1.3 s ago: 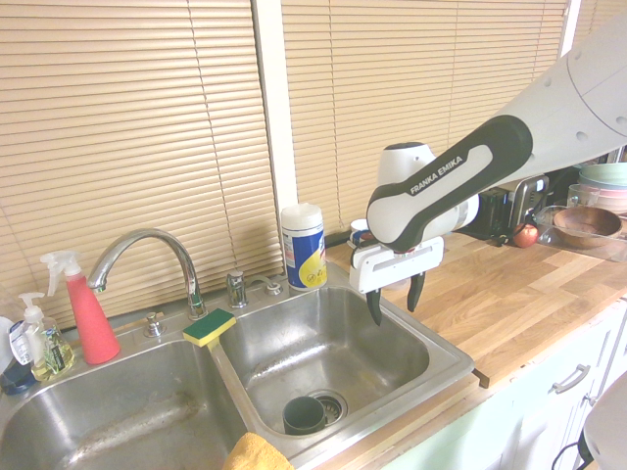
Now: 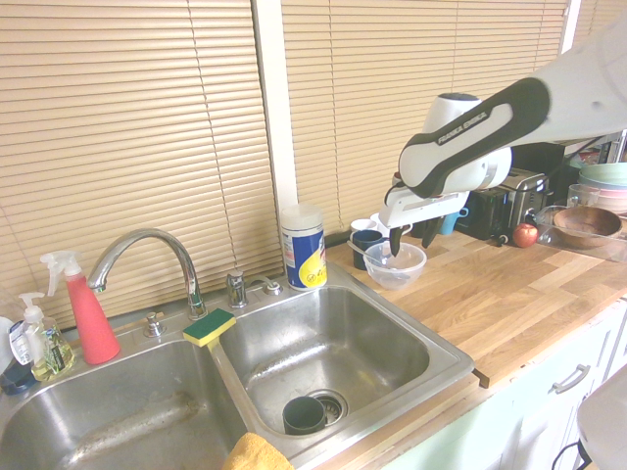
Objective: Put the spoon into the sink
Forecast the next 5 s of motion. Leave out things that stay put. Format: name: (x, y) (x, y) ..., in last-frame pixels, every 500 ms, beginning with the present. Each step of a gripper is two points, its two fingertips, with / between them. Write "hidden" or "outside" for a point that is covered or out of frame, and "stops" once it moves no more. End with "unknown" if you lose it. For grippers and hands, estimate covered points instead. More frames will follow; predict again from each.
metal spoon: (374, 259) (374, 259) (374, 259) (374, 259) (374, 259) (375, 259) (376, 258) (375, 261) (363, 280) (350, 300) (343, 332)
robot gripper: (394, 256)/(424, 248) (389, 260)/(417, 250) (384, 264)/(410, 253) (380, 268)/(401, 256) (381, 270)/(395, 260) (383, 270)/(393, 261) (384, 266)/(390, 260) (381, 266)/(385, 262) (369, 287)/(372, 282) (356, 307)/(359, 302) (347, 340)/(351, 334)

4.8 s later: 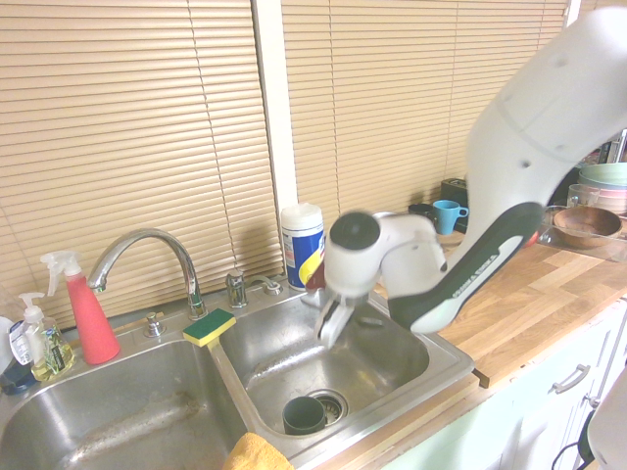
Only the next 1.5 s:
metal spoon: (343, 312) (346, 352) (353, 367) (357, 368)
robot gripper: (348, 319)/(352, 314) (349, 360)/(352, 355) (355, 374)/(358, 369) (359, 376)/(362, 369)

